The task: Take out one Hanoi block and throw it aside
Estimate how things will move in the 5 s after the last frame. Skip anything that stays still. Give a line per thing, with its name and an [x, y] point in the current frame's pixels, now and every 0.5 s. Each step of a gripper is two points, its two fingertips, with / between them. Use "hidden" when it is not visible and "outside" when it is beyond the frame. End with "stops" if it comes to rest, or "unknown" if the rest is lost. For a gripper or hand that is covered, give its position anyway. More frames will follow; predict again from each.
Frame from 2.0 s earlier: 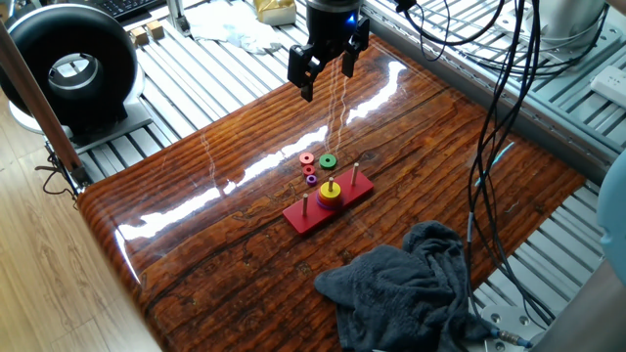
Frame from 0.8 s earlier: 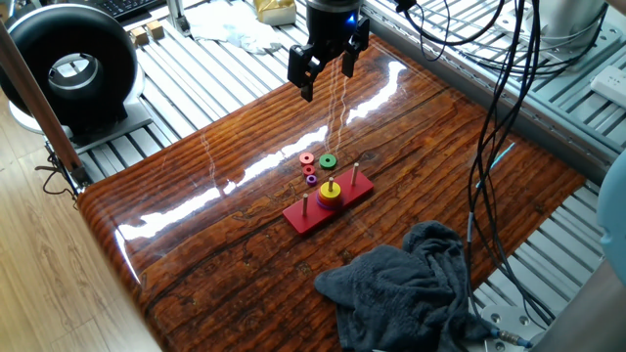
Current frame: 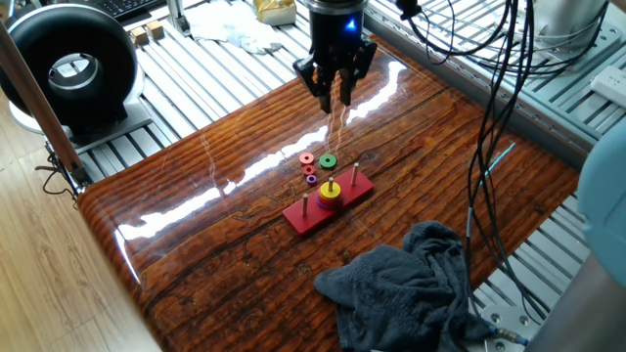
gripper: [336, 108]/[336, 108] [337, 114]/[337, 114] [326, 114]/[327, 114] [319, 119]/[320, 119] [323, 129]/[323, 129] [326, 139]/[326, 139] [330, 148]/[330, 148] [328, 156]/[331, 155] [320, 162]/[334, 156] [323, 165]/[336, 158] [322, 171]/[339, 161]

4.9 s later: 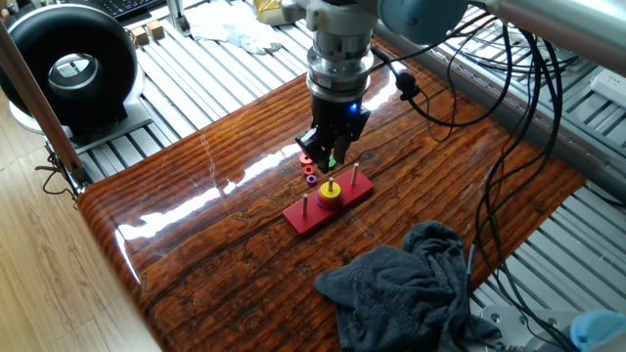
gripper: [322, 170]/[338, 161] [321, 173]/[340, 161] [322, 175]/[342, 162] [320, 179]/[339, 165] [317, 181]/[337, 167] [319, 182]/[338, 167] [319, 188]/[338, 173] stops

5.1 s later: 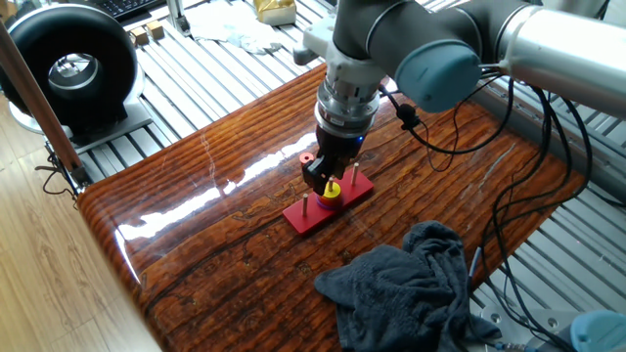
gripper: [318, 191]/[336, 176] [331, 198]/[350, 183] [339, 205]/[357, 190] [336, 198]/[355, 183] [327, 196]/[346, 182] [325, 194]/[344, 181] [324, 197]/[343, 183] stops

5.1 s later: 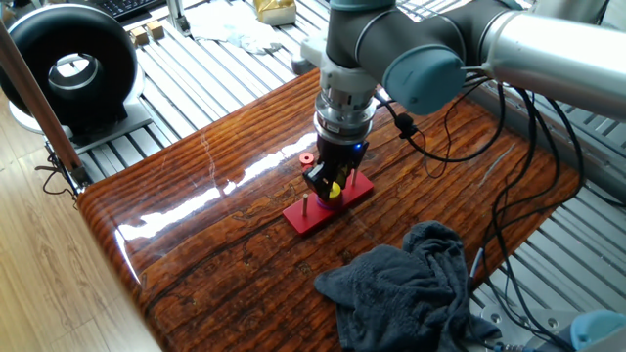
yellow Hanoi disc: [331, 190] [331, 189] [332, 188] [332, 183] [333, 180] [334, 177] [334, 173] [333, 168] [331, 163] stops
gripper: [324, 198]/[340, 186] [324, 197]/[340, 185] [325, 195]/[340, 184] [326, 191]/[342, 180] [327, 187]/[343, 176] [327, 184]/[343, 173] [327, 180]/[342, 169] [326, 175]/[341, 164] [324, 170]/[338, 159] [323, 169]/[336, 158] [320, 169]/[333, 158]

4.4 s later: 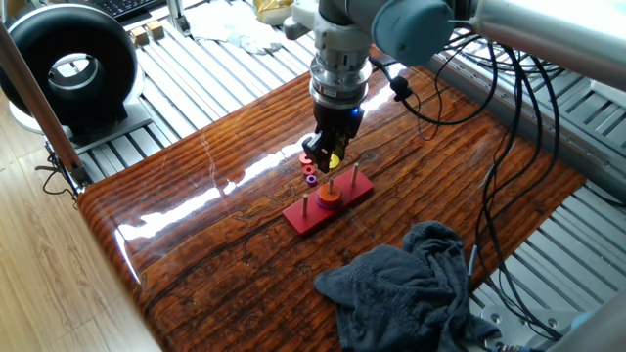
yellow Hanoi disc: [330, 161] [328, 162] [326, 162] [326, 163] [327, 159] [331, 154] [335, 154] [342, 153] [344, 157] stops
gripper: [323, 169]/[337, 158] [321, 168]/[335, 157] [319, 170]/[332, 159] [317, 170]/[330, 159] [320, 168]/[332, 157] [325, 164]/[336, 152] [329, 162]/[340, 150] [336, 161]/[348, 148] stops

